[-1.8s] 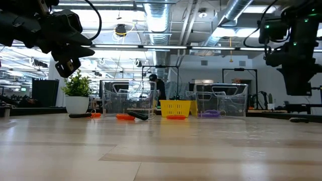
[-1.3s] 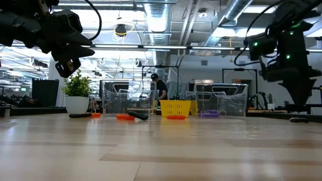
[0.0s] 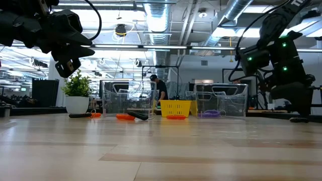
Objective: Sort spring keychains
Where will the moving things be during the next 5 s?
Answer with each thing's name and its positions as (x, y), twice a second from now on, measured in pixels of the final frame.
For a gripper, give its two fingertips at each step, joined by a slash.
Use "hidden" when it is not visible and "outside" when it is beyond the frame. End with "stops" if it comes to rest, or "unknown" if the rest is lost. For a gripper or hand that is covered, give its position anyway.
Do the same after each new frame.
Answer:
black spring keychain: (299, 120) (299, 120) (301, 120) (302, 120) (300, 121) (290, 122) (267, 103) (234, 71) (200, 39) hidden hidden
robot's left gripper: (93, 53)/(91, 45) (93, 53)/(91, 45) (93, 53)/(91, 45) (93, 53)/(91, 45) (93, 53)/(91, 45) (93, 53)/(91, 45) (93, 53)/(91, 45) (93, 53)/(91, 45) (93, 53)/(91, 45) (94, 52)/(91, 44) (107, 15)/(104, 7)
robot's right gripper: (307, 117)/(308, 116) (296, 118)/(297, 116) (305, 125)/(307, 122) (305, 126)/(306, 123) (306, 127)/(306, 126) (288, 124)/(287, 124) (286, 122)/(286, 123) (247, 99)/(247, 99) (198, 32)/(198, 33) outside outside

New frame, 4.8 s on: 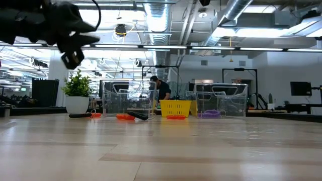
robot's left gripper: (99, 38)/(97, 30) outside outside outside outside outside outside outside outside outside outside

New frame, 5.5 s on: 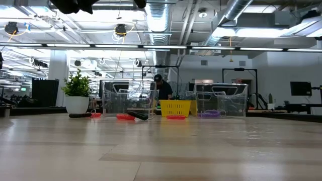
black spring keychain: hidden hidden hidden hidden (126, 61) (126, 87) (126, 101) (129, 109) stops
robot's left gripper: outside outside outside (145, 1)/outside (123, 66)/(124, 65) (130, 83)/(130, 82) (126, 93)/(128, 92) (125, 92)/(129, 90) (116, 51)/(119, 48) (98, 50)/(100, 47) (67, 92)/(68, 90)
robot's right gripper: outside outside outside/(164, 0) (185, 23)/(187, 31) (187, 18)/(190, 25) (183, 33)/(187, 39) (183, 66)/(187, 71) (184, 75)/(188, 79) (181, 77)/(186, 80) (177, 80)/(182, 82) (177, 81)/(182, 82)

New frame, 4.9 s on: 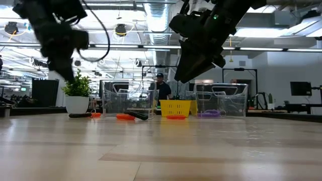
black spring keychain: (81, 115) (81, 115) (81, 115) (83, 115) (84, 116) (78, 115) (72, 114) (84, 99) (97, 84) (108, 69) (112, 61)
robot's left gripper: (72, 84)/(72, 82) (75, 103)/(77, 101) (75, 108)/(77, 107) (73, 120)/(76, 120) (69, 121)/(70, 120) (65, 115)/(66, 115) (67, 112)/(68, 111) (82, 96)/(83, 94) (94, 83)/(94, 81) (100, 74)/(101, 72) (106, 62)/(106, 60)

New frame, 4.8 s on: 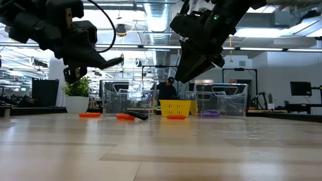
black spring keychain: (111, 63) (113, 57) (114, 52) (115, 17) (123, 20) (133, 45) (134, 68) (133, 91) (135, 109) stops
robot's left gripper: (104, 66)/(104, 64) (107, 61)/(107, 59) (109, 56)/(108, 54) (110, 20)/(110, 18) (120, 20)/(119, 18) (129, 45)/(129, 44) (131, 76)/(132, 75) (127, 85)/(128, 85) (126, 86)/(129, 84) (126, 65)/(129, 61) (106, 54)/(106, 48)
robot's right gripper: (177, 81)/(182, 82) (152, 56)/(156, 61) (152, 55)/(155, 61) (152, 55)/(155, 61) (152, 55)/(155, 61) (152, 54)/(155, 61) (152, 54)/(156, 60) (152, 52)/(156, 59) (153, 54)/(157, 61) (155, 59)/(159, 65) (152, 63)/(155, 67)

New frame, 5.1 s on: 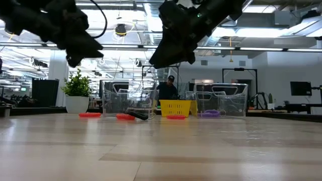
black spring keychain: (139, 116) (139, 116) (139, 116) (139, 116) (139, 116) (136, 116) (133, 117) (133, 117) (132, 118) (125, 99) (116, 69)
robot's left gripper: (103, 56)/(102, 50) (93, 66)/(92, 60) (84, 74)/(84, 66) (85, 72)/(84, 64) (86, 71)/(85, 63) (87, 69)/(86, 61) (86, 70)/(85, 62) (87, 71)/(86, 63) (87, 71)/(86, 63) (83, 70)/(82, 62) (91, 53)/(88, 44)
robot's right gripper: (151, 64)/(155, 67) (140, 83)/(144, 84) (135, 95)/(139, 95) (139, 99)/(143, 99) (139, 99)/(142, 98) (133, 119)/(137, 117) (126, 125)/(131, 124) (132, 130)/(133, 130) (130, 133)/(131, 133) (125, 109)/(126, 109) (110, 25)/(110, 27)

